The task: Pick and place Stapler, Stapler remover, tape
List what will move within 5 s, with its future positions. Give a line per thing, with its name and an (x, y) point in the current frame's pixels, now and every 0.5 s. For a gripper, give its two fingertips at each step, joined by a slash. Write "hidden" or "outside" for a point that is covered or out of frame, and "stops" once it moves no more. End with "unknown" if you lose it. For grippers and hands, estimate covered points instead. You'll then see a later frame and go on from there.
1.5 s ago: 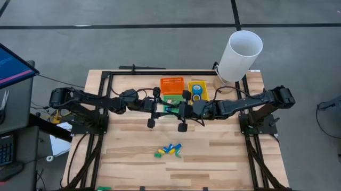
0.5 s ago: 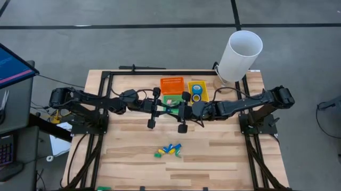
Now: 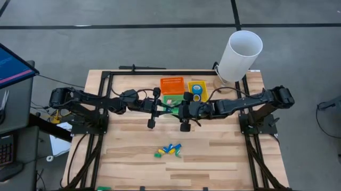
small blue staple remover: (168, 109) (170, 102) (171, 95) (172, 88) (174, 86) stops
blue and silver staple remover: (170, 147) (170, 147) (170, 147) (170, 147) (170, 147) (170, 147) (170, 147) (170, 147) (163, 142) (161, 140) (161, 140)
robot's left gripper: (173, 109)/(173, 111) (168, 78)/(169, 79) (175, 69)/(175, 71) (176, 76)/(177, 78) (176, 82)/(177, 85) (163, 118)/(162, 123) (162, 128)/(161, 132) stops
robot's right gripper: (172, 114)/(173, 107) (185, 108)/(187, 101) (185, 106)/(187, 99) (184, 106)/(187, 100) (183, 115)/(184, 108) (177, 141)/(176, 135) (180, 147)/(178, 143) (180, 148)/(179, 143) (179, 149)/(177, 142) (178, 146)/(176, 139) (180, 145)/(180, 139)

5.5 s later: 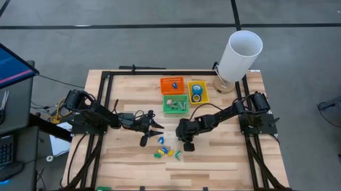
blue mini stapler: hidden hidden hidden hidden hidden hidden hidden hidden hidden (175, 135) (185, 131)
robot's left gripper: (164, 129)/(164, 133) (164, 128)/(164, 132) (164, 128)/(164, 132) (164, 128)/(164, 132) (164, 128)/(164, 132) (164, 128)/(164, 132) (164, 128)/(164, 132) (164, 128)/(164, 132) (164, 130)/(163, 134) (169, 133)/(168, 138) (177, 130)/(177, 134)
robot's right gripper: (180, 139)/(180, 139) (175, 139)/(174, 133) (178, 146)/(175, 133) (187, 143)/(186, 132) (184, 144)/(182, 133) (185, 143)/(183, 134) (185, 140)/(184, 137) (178, 139)/(178, 136) (169, 139)/(169, 136) (173, 138)/(172, 136) (184, 132)/(184, 130)

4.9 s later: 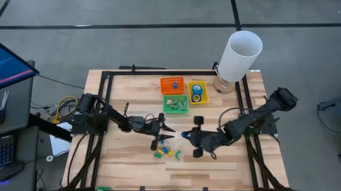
blue mini stapler: (184, 134) (190, 122) (195, 126) (190, 133) (181, 137) (180, 137) (180, 137) (180, 136) (180, 135) stops
robot's left gripper: (175, 132)/(175, 136) (183, 122)/(183, 126) (183, 134)/(181, 138) (185, 138)/(183, 145) (186, 131)/(185, 140) (186, 133)/(185, 141) (185, 137)/(185, 140) (185, 137)/(185, 139) stops
robot's right gripper: (183, 135)/(183, 133) (188, 119)/(189, 117) (197, 127)/(196, 125) (189, 136)/(188, 133) (179, 139)/(179, 137) (179, 139)/(178, 136) (179, 138)/(178, 135) (179, 138)/(178, 135) (178, 137)/(178, 133) (179, 141)/(178, 132) (179, 140)/(178, 130)

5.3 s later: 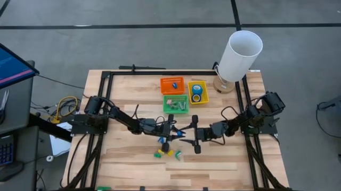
blue mini stapler: (180, 133) (176, 129) (165, 109) (159, 80) (168, 83) (171, 87) stops
robot's left gripper: (185, 135)/(185, 137) (185, 132)/(185, 134) (170, 107)/(171, 109) (164, 81)/(164, 82) (171, 85)/(172, 87) (167, 87)/(169, 92) (159, 113)/(158, 120) (156, 126)/(156, 133) stops
robot's right gripper: (179, 139)/(178, 129) (182, 132)/(183, 123) (186, 124)/(189, 116) (185, 122)/(188, 114) (185, 123)/(188, 115) (185, 137)/(185, 129) (184, 154)/(181, 146) (179, 159)/(177, 150) (178, 159)/(176, 151) (182, 156)/(179, 148) (179, 150)/(179, 150)

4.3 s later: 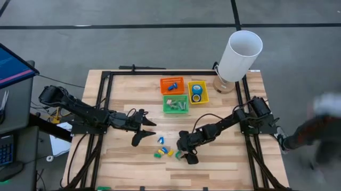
green mini stapler: (178, 155) (177, 154) (176, 154) (175, 153) (175, 153) (175, 152) (173, 143) (170, 129) stops
robot's left gripper: (157, 126)/(156, 133) (157, 126)/(156, 133) (157, 126)/(157, 134) (162, 133)/(161, 140) (165, 132)/(164, 139) (165, 132)/(164, 139) (165, 134)/(163, 142) (165, 130)/(165, 138) (168, 123)/(168, 131) (168, 130)/(166, 139) (171, 125)/(170, 134)
robot's right gripper: (182, 157)/(180, 149) (180, 153)/(179, 149) (179, 149)/(179, 149) (181, 151)/(180, 148) (182, 158)/(179, 149) (181, 150)/(181, 150) (178, 144)/(178, 144) (176, 127)/(176, 127) (174, 133)/(174, 133) (172, 133)/(172, 133) (170, 133)/(170, 133)

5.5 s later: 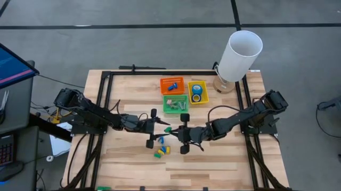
green mini stapler: (168, 130) (169, 130) (169, 129) (169, 118) (168, 105) (166, 91) stops
robot's left gripper: (170, 126)/(169, 135) (170, 128)/(170, 133) (170, 129)/(170, 132) (170, 128)/(170, 130) (165, 88)/(166, 89) (169, 85)/(170, 86) (168, 84)/(170, 88) (164, 92)/(165, 97) (151, 122)/(149, 129) (151, 124)/(150, 131) (153, 125)/(152, 132)
robot's right gripper: (169, 132)/(169, 132) (170, 132)/(170, 132) (171, 133)/(171, 131) (177, 134)/(176, 128) (182, 131)/(182, 127) (181, 128)/(182, 123) (181, 129)/(182, 124) (177, 138)/(177, 133) (172, 147)/(171, 143) (172, 149)/(170, 145) (170, 148)/(168, 144)

